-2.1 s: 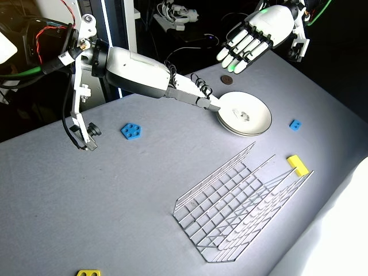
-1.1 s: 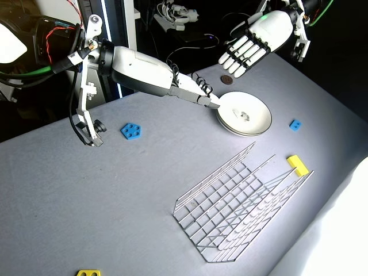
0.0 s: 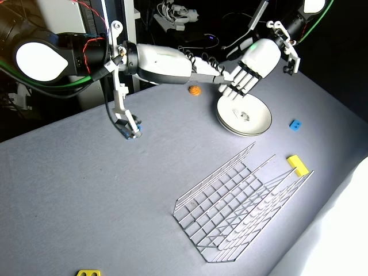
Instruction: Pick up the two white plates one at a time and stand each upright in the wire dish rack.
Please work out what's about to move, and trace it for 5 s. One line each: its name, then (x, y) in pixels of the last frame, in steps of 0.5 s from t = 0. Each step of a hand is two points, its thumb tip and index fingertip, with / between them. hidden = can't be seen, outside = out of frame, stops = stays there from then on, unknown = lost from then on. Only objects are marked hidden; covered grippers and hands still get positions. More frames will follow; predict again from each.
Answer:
left robot hand: (171, 78)/(233, 79) (166, 82)/(230, 82) (162, 85)/(228, 85) (158, 89)/(226, 87) (161, 99)/(227, 85) (170, 117)/(224, 96) (188, 125)/(237, 106) (206, 127)/(257, 109) (214, 132)/(257, 116) (220, 136)/(257, 122) (221, 137)/(253, 124)
right robot hand: (228, 57)/(220, 90) (233, 62)/(227, 95) (238, 66)/(234, 99) (241, 69)/(240, 103) (237, 72)/(236, 106) (229, 78)/(232, 110) (226, 81)/(230, 113) (226, 81)/(229, 115) (226, 81)/(231, 116) stops

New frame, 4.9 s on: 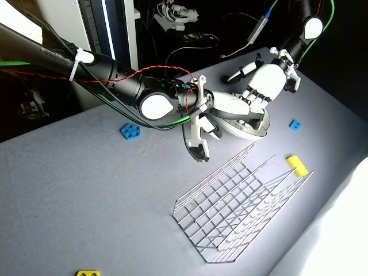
white plate: (238, 116) (238, 116) (239, 113) (250, 107) (260, 103) (268, 92) (276, 93) (284, 97) (289, 106) (280, 127) (271, 149)
left robot hand: (220, 137)/(255, 124) (224, 136)/(244, 124) (225, 130)/(241, 118) (236, 110)/(254, 98) (245, 98)/(264, 85) (254, 85)/(276, 77) (264, 86)/(286, 81) (274, 91)/(296, 87) (279, 99)/(302, 97) (269, 119)/(292, 121) (260, 139)/(283, 145)
right robot hand: (224, 82)/(233, 117) (225, 82)/(233, 117) (226, 82)/(234, 116) (243, 69)/(250, 104) (256, 56)/(261, 96) (262, 48)/(268, 93) (261, 50)/(268, 94) (259, 54)/(265, 97) (256, 59)/(262, 100) (251, 65)/(257, 104) (247, 71)/(253, 107)

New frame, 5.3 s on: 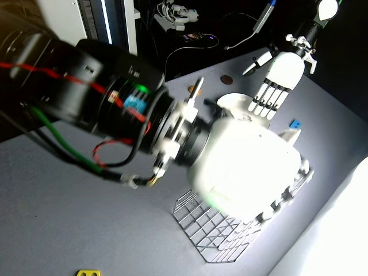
white plate: (266, 162) (252, 186) (238, 199) (237, 201) (239, 208) stops
left robot hand: (254, 151)/(277, 159) (247, 170)/(267, 181) (235, 182)/(253, 195) (235, 182)/(253, 197) (244, 177)/(280, 212) (250, 145)/(303, 192) (255, 107)/(324, 162) (245, 87)/(303, 118) (219, 99)/(279, 103) (198, 114)/(263, 98) (206, 121)/(260, 100)

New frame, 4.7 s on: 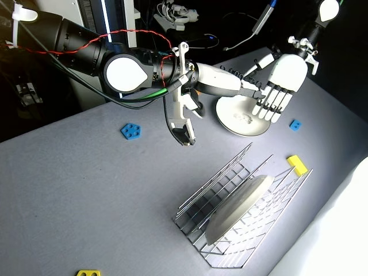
white plate: (243, 115) (243, 115) (243, 115) (243, 115) (243, 115) (245, 114) (251, 119) (257, 125) stops
left robot hand: (202, 116)/(265, 96) (208, 124)/(257, 103) (206, 123)/(252, 105) (203, 120)/(260, 102) (200, 119)/(263, 99) (200, 119)/(264, 99) (204, 121)/(265, 100) (207, 123)/(267, 102) (214, 127)/(271, 107) (223, 133)/(277, 116) (230, 138)/(281, 123)
right robot hand: (243, 77)/(254, 114) (241, 79)/(252, 117) (240, 81)/(252, 118) (242, 79)/(254, 116) (246, 82)/(263, 119) (248, 84)/(264, 122) (246, 84)/(262, 122) (244, 84)/(261, 121) (244, 85)/(260, 121) stops

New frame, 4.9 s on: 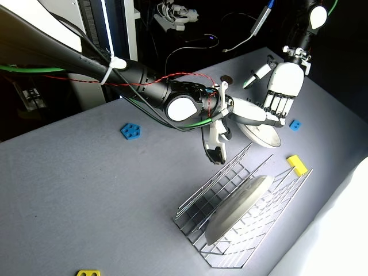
white plate: (257, 127) (257, 128) (257, 128) (255, 126) (252, 123) (245, 116) (243, 109) (252, 102) (260, 96) (266, 99) (267, 113)
left robot hand: (229, 138)/(281, 122) (232, 140)/(281, 126) (237, 142)/(273, 130) (238, 141)/(264, 129) (237, 137)/(256, 126) (232, 126)/(251, 115) (232, 113)/(251, 104) (240, 102)/(260, 97) (248, 90)/(269, 89) (254, 89)/(276, 91) (257, 102)/(279, 107)
right robot hand: (244, 87)/(262, 120) (244, 87)/(262, 121) (243, 87)/(262, 120) (243, 85)/(260, 118) (242, 82)/(258, 116) (248, 74)/(265, 109) (254, 66)/(271, 103) (257, 60)/(274, 99) (260, 55)/(277, 95) (261, 52)/(278, 92) (260, 52)/(277, 91)

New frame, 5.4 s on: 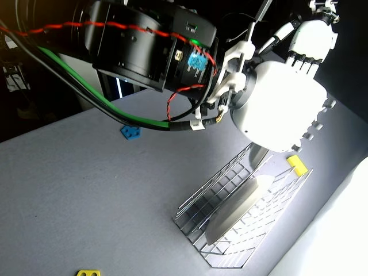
white plate: (239, 210) (239, 210) (239, 210) (239, 210) (235, 214) (233, 216) stops
white plate: (269, 125) (258, 142) (254, 151) (255, 153) (253, 157) (252, 159) (252, 159) (253, 157) stops
left robot hand: (259, 113)/(281, 120) (249, 129)/(271, 136) (246, 137)/(267, 144) (249, 139)/(269, 147) (248, 142)/(267, 151) (247, 144)/(266, 154) (251, 135)/(276, 152) (262, 124)/(293, 153) (278, 115)/(318, 154) (275, 97)/(324, 129) (253, 85)/(304, 97)
right robot hand: (259, 53)/(277, 91) (259, 54)/(275, 92) (260, 55)/(275, 93) (260, 55)/(275, 94) (260, 55)/(275, 94) (259, 56)/(274, 94) (259, 56)/(274, 95) (260, 56)/(275, 95) (259, 56)/(274, 94) (256, 58)/(273, 97) (254, 60)/(274, 101)

